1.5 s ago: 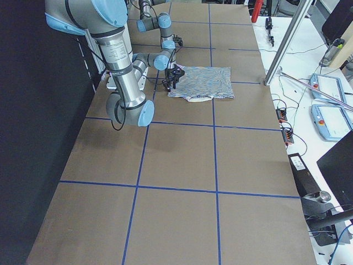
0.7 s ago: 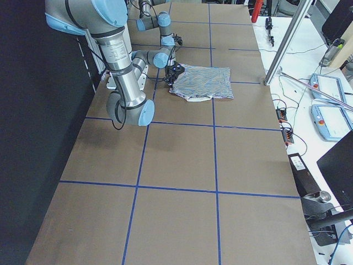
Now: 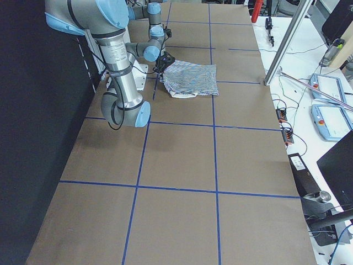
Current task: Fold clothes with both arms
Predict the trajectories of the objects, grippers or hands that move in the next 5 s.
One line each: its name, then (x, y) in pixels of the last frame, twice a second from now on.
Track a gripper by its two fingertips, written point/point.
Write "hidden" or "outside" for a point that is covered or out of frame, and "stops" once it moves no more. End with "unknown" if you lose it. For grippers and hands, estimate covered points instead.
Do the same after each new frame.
striped shirt: (189, 79) (189, 79) (190, 80) (190, 80) (193, 80) (197, 80) (199, 81) stops
robot's left gripper: (159, 60)/(159, 60) (157, 58)/(157, 58) (170, 57)/(170, 57) (174, 61)/(174, 61) (177, 61)/(177, 61) (195, 56)/(196, 56) (207, 51)/(213, 53) (208, 49)/(214, 52) (208, 44)/(214, 47) (208, 42)/(213, 44) (207, 42)/(213, 44)
robot's right gripper: (163, 76)/(162, 76) (160, 76)/(159, 76) (169, 77)/(168, 77) (174, 79)/(173, 80) (180, 79)/(179, 79) (200, 77)/(199, 78) (223, 80)/(219, 85) (228, 79)/(222, 88) (217, 80)/(215, 88) (210, 84)/(213, 89) (220, 88)/(224, 93)

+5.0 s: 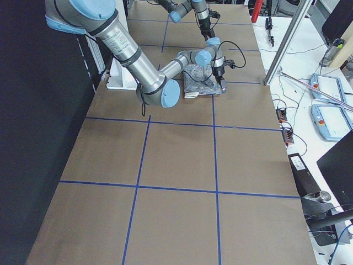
robot's left gripper: (207, 42)/(213, 44) (209, 38)/(214, 41) (216, 14)/(218, 19) outside outside/(211, 1) outside/(205, 0) outside outside stops
robot's right gripper: (220, 88)/(223, 93) (230, 96)/(236, 103) (232, 114)/(239, 125) (218, 140)/(225, 157) (206, 150)/(212, 168) (200, 158)/(203, 177) (196, 163)/(199, 182) (196, 163)/(199, 182) (195, 167)/(197, 186) stops

